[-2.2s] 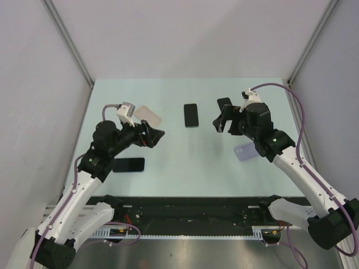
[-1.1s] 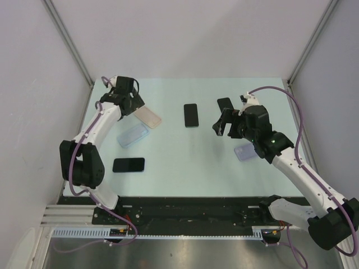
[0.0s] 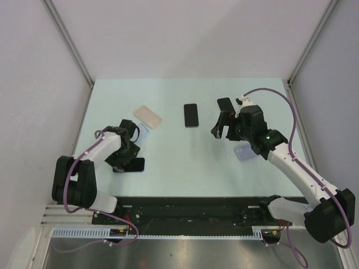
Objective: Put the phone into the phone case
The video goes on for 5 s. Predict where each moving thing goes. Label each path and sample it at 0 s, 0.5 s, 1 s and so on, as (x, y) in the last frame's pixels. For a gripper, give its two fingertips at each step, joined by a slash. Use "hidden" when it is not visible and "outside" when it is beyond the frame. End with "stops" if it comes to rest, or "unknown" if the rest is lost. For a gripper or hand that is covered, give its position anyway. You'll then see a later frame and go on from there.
black phone with blue edge: (128, 165) (128, 165) (130, 162) (131, 157) stops
robot's left gripper: (122, 171)/(133, 158) (132, 171)/(147, 159) (137, 170)/(152, 158) (150, 136)/(168, 133) (135, 141)/(151, 150) (138, 143)/(150, 155) (137, 144)/(149, 156) (136, 145)/(147, 155) (138, 146)/(147, 154) (147, 147)/(155, 153) (132, 145)/(145, 155)
robot's right gripper: (212, 131)/(230, 132) (214, 133)/(231, 134) (215, 133)/(233, 134) (218, 134)/(236, 136) (218, 139)/(235, 141) (217, 140)/(235, 142) (218, 140)/(235, 141) (218, 141)/(236, 142) (219, 142)/(236, 143) (215, 146)/(232, 149) (212, 147)/(229, 149)

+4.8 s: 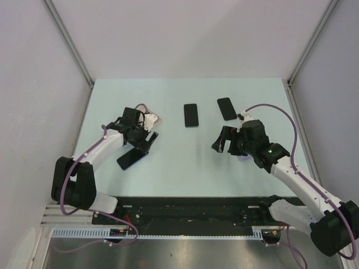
black phone with blue edge: (132, 157) (132, 157) (132, 156) (131, 155) (131, 155) (137, 158) (148, 160) (159, 157) (168, 156) (172, 156) (172, 156)
robot's left gripper: (135, 139)/(148, 149) (130, 151)/(143, 162) (129, 150)/(141, 160) (126, 148)/(139, 159) (127, 148)/(140, 159) (133, 150)/(144, 160) (145, 153)/(156, 161) (158, 153)/(169, 155) (165, 153)/(175, 154) (169, 153)/(180, 153) (168, 152)/(181, 152)
robot's right gripper: (213, 146)/(229, 148) (212, 149)/(229, 150) (215, 151)/(231, 152) (216, 151)/(233, 152) (216, 152)/(233, 153) (218, 152)/(235, 153) (206, 152)/(221, 153) (183, 167)/(194, 170) (175, 164)/(182, 168) (170, 162)/(176, 167) (171, 163)/(171, 163)

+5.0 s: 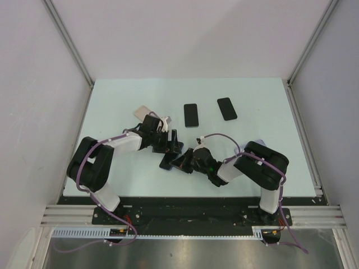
black phone with blue edge: (172, 156) (178, 156) (184, 156) (191, 154) (199, 151) (209, 150) (208, 152) (197, 160) (191, 157) (189, 153) (185, 160)
light blue phone case: (133, 135) (133, 135) (133, 135) (134, 137) (138, 140) (163, 157) (171, 160) (172, 161) (178, 161) (180, 161) (181, 161)
robot's left gripper: (168, 152)/(181, 152) (149, 125)/(166, 130) (124, 129)/(139, 134) (127, 128)/(140, 133) (134, 136)/(140, 138) (159, 155)/(159, 155) (164, 159)/(169, 158) (161, 158)/(161, 158) (172, 168)/(172, 168) (166, 162)/(166, 162) (170, 161)/(170, 161)
robot's right gripper: (171, 163)/(171, 163) (176, 164)/(176, 164) (186, 165)/(186, 165) (194, 163)/(194, 163) (201, 160)/(201, 160) (211, 161)/(211, 161) (210, 162)/(210, 162) (199, 170)/(199, 170) (192, 167)/(192, 167) (192, 161)/(192, 161) (190, 166)/(190, 166)

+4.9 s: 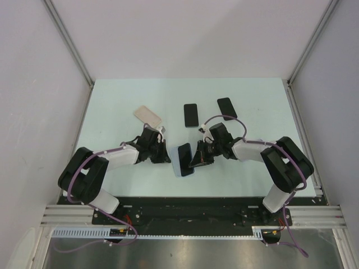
robot's left gripper: (170, 161)/(170, 161) (172, 160)/(172, 160) (173, 161)/(173, 161) (173, 164)/(173, 164) (170, 159)/(179, 159) (173, 163)/(183, 162) (176, 163)/(180, 163) (179, 169)/(182, 169) stops

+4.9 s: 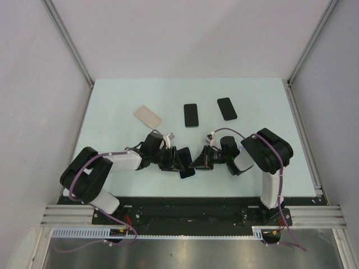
black phone with blue edge: (186, 163) (186, 163) (186, 152) (186, 146) (189, 150) (191, 156) (192, 158) (191, 159) (191, 157) stops
light blue phone case: (186, 163) (186, 163) (186, 152) (186, 146) (189, 150) (191, 156) (192, 158) (191, 159) (191, 157) stops
robot's left gripper: (179, 170)/(184, 169) (168, 155)/(177, 154) (176, 149)/(182, 150) (183, 149)/(183, 149) (185, 151)/(185, 151) (189, 157)/(189, 157) (189, 159)/(189, 160) (188, 160)/(188, 160) (188, 158)/(188, 158) (187, 154)/(188, 154) (186, 155)/(187, 155)
robot's right gripper: (189, 166)/(189, 166) (190, 165)/(191, 165) (191, 151)/(191, 151) (190, 152)/(190, 152) (196, 146)/(196, 146) (201, 139)/(202, 141) (197, 143)/(198, 144) (195, 144)/(196, 144) (191, 157)/(192, 156) (193, 162)/(193, 162) (191, 166)/(191, 165)

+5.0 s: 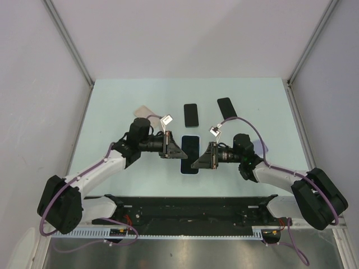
black phone with blue edge: (190, 155) (180, 147) (179, 143) (178, 147) stops
light blue phone case: (190, 155) (180, 148) (179, 143) (178, 147) stops
lavender phone case: (251, 150) (251, 150) hidden (251, 150) (251, 150) (251, 150) (251, 150) (251, 150) (231, 153) (219, 155) (216, 157)
robot's left gripper: (186, 155)/(186, 155) (177, 149)/(178, 149) (178, 145)/(178, 144) (174, 151)/(179, 149) (158, 141)/(173, 140) (132, 131)/(150, 127) (133, 139)/(150, 134) (138, 139)/(153, 135) (143, 139)/(158, 136) (142, 138)/(157, 136) (132, 130)/(147, 123)
robot's right gripper: (191, 166)/(191, 165) (199, 157)/(206, 158) (210, 156)/(221, 159) (215, 154)/(227, 159) (229, 149)/(241, 161) (249, 149)/(257, 160) (253, 154)/(260, 163) (255, 155)/(258, 158) (231, 156)/(231, 156) (223, 160)/(223, 162) (218, 142)/(224, 148)

